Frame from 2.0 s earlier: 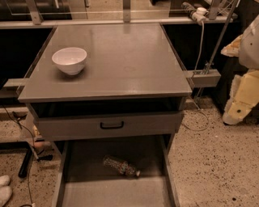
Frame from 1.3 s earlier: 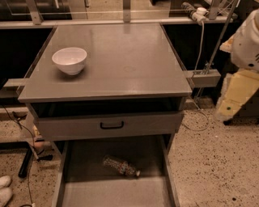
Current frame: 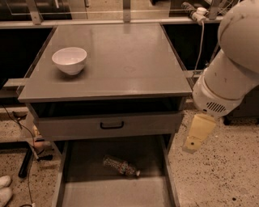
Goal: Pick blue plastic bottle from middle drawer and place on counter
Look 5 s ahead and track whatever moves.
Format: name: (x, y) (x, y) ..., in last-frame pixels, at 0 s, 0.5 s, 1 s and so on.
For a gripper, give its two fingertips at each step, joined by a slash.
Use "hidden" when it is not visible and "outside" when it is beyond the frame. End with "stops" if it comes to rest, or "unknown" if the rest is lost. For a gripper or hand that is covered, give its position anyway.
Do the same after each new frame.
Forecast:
robot gripper with yellow fingers: (188, 151)/(197, 84) (181, 168)/(189, 102) (166, 186)/(175, 124) (155, 195)/(165, 136) (150, 194)/(161, 138) (139, 190)/(150, 141) (131, 184)/(143, 141) (129, 187)/(141, 145) (122, 195)/(134, 155) (114, 193)/(126, 157) (112, 193)/(125, 158)

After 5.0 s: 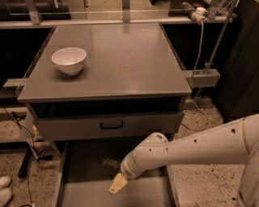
clear plastic bottle: (121, 166) (121, 166) (121, 166) (121, 166) (121, 166) (119, 167) (115, 170) (116, 170) (119, 169) (126, 167) (138, 164)
robot gripper with yellow fingers: (112, 193)/(125, 158) (112, 190)/(125, 158) (113, 187)/(125, 157) (113, 188)/(125, 159) (114, 187)/(125, 159) (115, 185)/(124, 162) (117, 180)/(123, 169) (117, 180)/(123, 169) (120, 179)/(126, 169) (127, 178)/(133, 167) (139, 175)/(146, 164)

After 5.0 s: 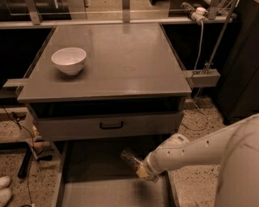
clear plastic bottle: (138, 164) (149, 162) (156, 159) (158, 156) (167, 152) (176, 144) (181, 133) (176, 117) (167, 99) (155, 83) (144, 73)
robot gripper with yellow fingers: (139, 175)/(146, 164) (150, 174)/(157, 162) (157, 172)/(164, 160) (159, 170)/(166, 157) (168, 165)/(175, 153) (177, 158)/(185, 145) (182, 149)/(190, 135) (177, 134)/(185, 119) (168, 117)/(176, 101) (156, 99)/(163, 85) (146, 87)/(153, 74)

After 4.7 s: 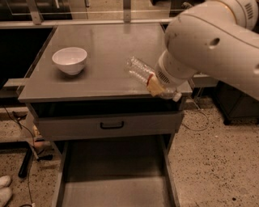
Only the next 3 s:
clear plastic bottle: (151, 79) (141, 69) (134, 67) (128, 68) (121, 69) (122, 69) (124, 68)
robot gripper with yellow fingers: (152, 94)/(159, 80) (143, 84)/(149, 71) (135, 81)/(141, 68) (129, 81)/(135, 69) (123, 81)/(128, 70) (123, 81)/(129, 69) (124, 82)/(131, 67)

